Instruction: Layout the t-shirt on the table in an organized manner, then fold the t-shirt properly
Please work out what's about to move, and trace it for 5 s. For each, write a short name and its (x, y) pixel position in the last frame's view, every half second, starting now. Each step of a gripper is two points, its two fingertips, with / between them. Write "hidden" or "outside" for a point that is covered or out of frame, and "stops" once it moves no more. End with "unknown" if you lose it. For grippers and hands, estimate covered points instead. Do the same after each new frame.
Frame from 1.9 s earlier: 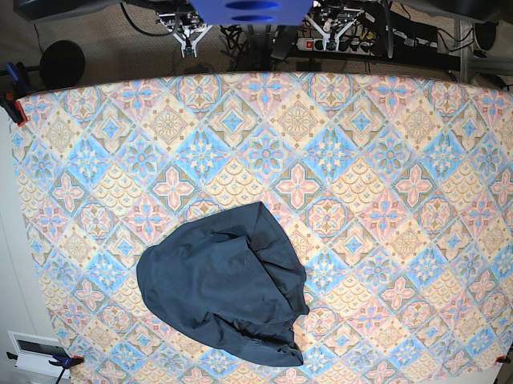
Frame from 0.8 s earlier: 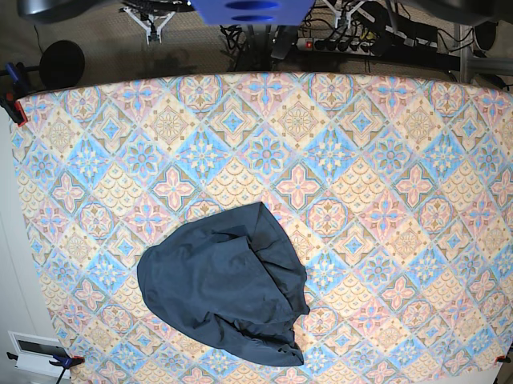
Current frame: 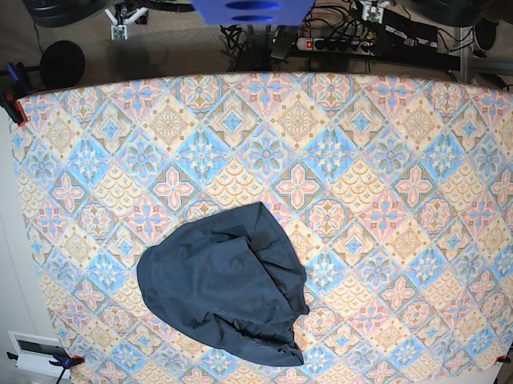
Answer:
dark blue t-shirt: (228, 284) (228, 284) (228, 284) (228, 284) (228, 284) (228, 285) (236, 280) (268, 264) (352, 233) (398, 208) (398, 207)
robot's left gripper: (362, 14)/(361, 13) (372, 62)/(371, 62) (364, 123)/(363, 123) (318, 199)/(316, 199) (278, 247)/(261, 243) (244, 246)/(228, 244) (237, 250)/(236, 250) (346, 200)/(345, 200) (506, 200)/(505, 201) outside (506, 134)/(496, 142)
robot's right gripper: (145, 19)/(145, 19) (158, 58)/(158, 58) (159, 88)/(159, 88) (157, 140)/(157, 140) (156, 149)/(156, 149) (157, 148)/(157, 148) (157, 149)/(157, 149) (157, 149)/(157, 149) (184, 138)/(176, 140) (222, 138)/(214, 141) (235, 140)/(227, 144)

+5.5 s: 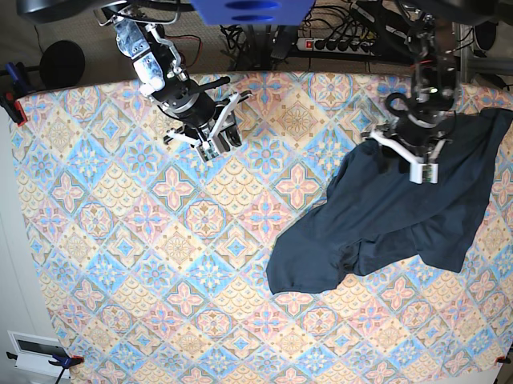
dark blue t-shirt: (398, 206) (398, 206) (397, 205) (395, 204) (395, 204) (395, 204) (395, 203) (382, 205) (378, 204) stops
robot's left gripper: (398, 173)/(381, 172) (365, 177)/(349, 175) (335, 207)/(334, 207) (258, 248)/(257, 248) (319, 220)/(298, 211) (345, 192)/(320, 186) (331, 192)/(319, 190) (261, 227)/(260, 227) (234, 258)/(233, 257) (326, 240)/(299, 237) (299, 235)/(272, 230)
robot's right gripper: (236, 139)/(228, 143) (236, 141)/(228, 145) (235, 142)/(227, 146) (191, 164)/(183, 167) (194, 164)/(186, 166) (195, 161)/(187, 164) (196, 163)/(188, 166) (196, 164)/(187, 167) (161, 167)/(152, 168) stops

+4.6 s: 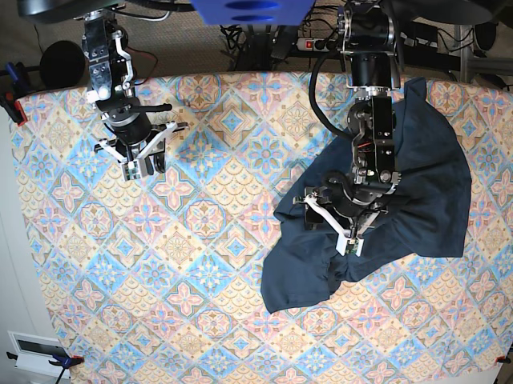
dark blue t-shirt: (376, 203) (376, 203) (369, 203) (350, 204) (325, 204) (333, 215) (370, 222) stops
robot's left gripper: (324, 233)/(296, 230) (295, 237)/(269, 231) (294, 226)/(273, 221) (250, 218)/(248, 217) (205, 242)/(203, 240) (332, 299)/(330, 298) (462, 270)/(453, 272) (422, 219)/(409, 218) (399, 268)/(385, 265) (391, 267)/(377, 264) (386, 257)/(380, 256)
robot's right gripper: (161, 166)/(152, 168) (169, 163)/(161, 164) (171, 162)/(162, 164) (171, 162)/(162, 164) (111, 180)/(103, 180) (117, 179)/(109, 179) (162, 168)/(154, 169) (185, 159)/(177, 161) stops

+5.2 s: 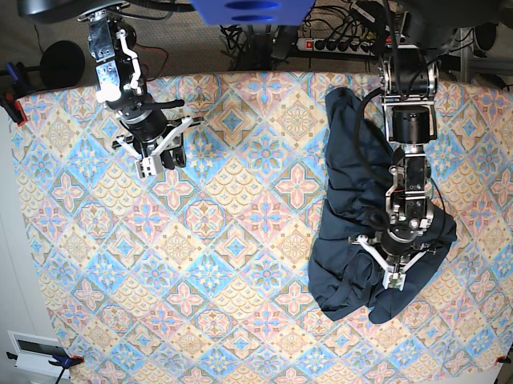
dark blue t-shirt: (372, 224) (372, 224) (372, 224) (365, 225) (356, 226) (331, 246) (305, 266) (313, 255) (318, 248) stops
robot's left gripper: (380, 269)/(379, 269) (364, 275)/(358, 275) (382, 261)/(366, 263) (377, 256)/(361, 258) (314, 318)/(312, 317) outside outside (455, 312)/(454, 312) (453, 246)/(444, 249) (386, 298)/(373, 301) (365, 292)/(352, 296)
robot's right gripper: (184, 160)/(175, 162) (183, 160)/(174, 162) (183, 160)/(174, 162) (183, 160)/(174, 162) (175, 165)/(166, 166) (167, 169)/(158, 170) (167, 168)/(159, 169) (169, 169)/(160, 171) (183, 192)/(174, 194) (184, 186)/(176, 188) (183, 187)/(174, 189)

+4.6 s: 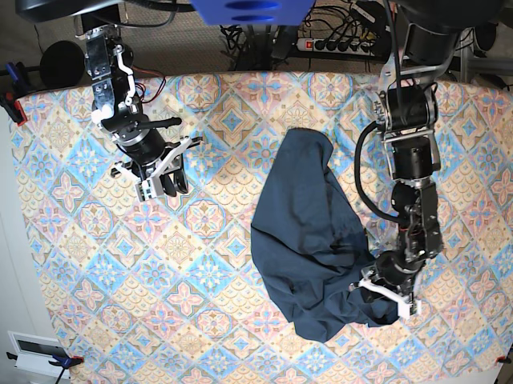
dark blue t-shirt: (318, 248) (318, 248) (317, 247) (291, 224) (275, 210) (273, 208) stops
robot's left gripper: (378, 298)/(365, 302) (369, 292)/(357, 296) (337, 277)/(336, 277) (217, 212)/(216, 211) (213, 190)/(202, 178) (322, 257)/(305, 249) (404, 246)/(386, 243) (419, 211)/(402, 211) (411, 211)/(394, 209) stops
robot's right gripper: (184, 186)/(176, 189) (182, 187)/(174, 189) (180, 189)/(172, 191) (123, 205)/(114, 205) (114, 204)/(106, 205) (163, 186)/(155, 187) (210, 171)/(202, 174) (252, 184)/(244, 191) (256, 170)/(246, 181) (248, 175)/(247, 176) (250, 124)/(249, 125)

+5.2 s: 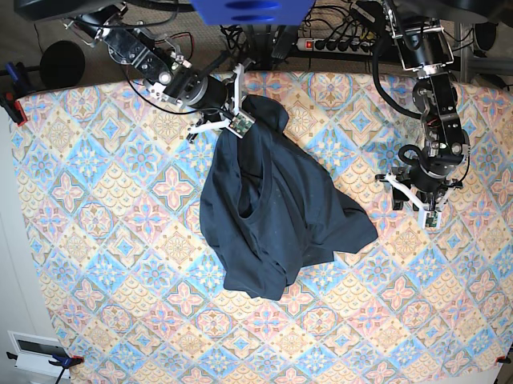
dark blue t-shirt: (273, 203) (275, 204) (276, 205) (275, 206) (275, 206) (275, 206) (275, 206) (275, 206) (275, 206) (275, 206) (269, 216)
robot's left gripper: (411, 212)/(394, 210) (399, 207)/(381, 204) (358, 202)/(341, 193) (353, 217)/(337, 205) (406, 205)/(388, 202) (408, 180)/(391, 180) (399, 170)/(382, 170) (396, 170)/(379, 170) stops
robot's right gripper: (249, 115)/(249, 116) (261, 146)/(260, 146) (257, 222)/(256, 223) (210, 237)/(201, 244) (248, 205)/(234, 217) (266, 210)/(257, 224) (285, 206)/(281, 223) (294, 212)/(290, 241) (280, 199)/(278, 227) (284, 221)/(284, 221) (231, 296)/(231, 296)

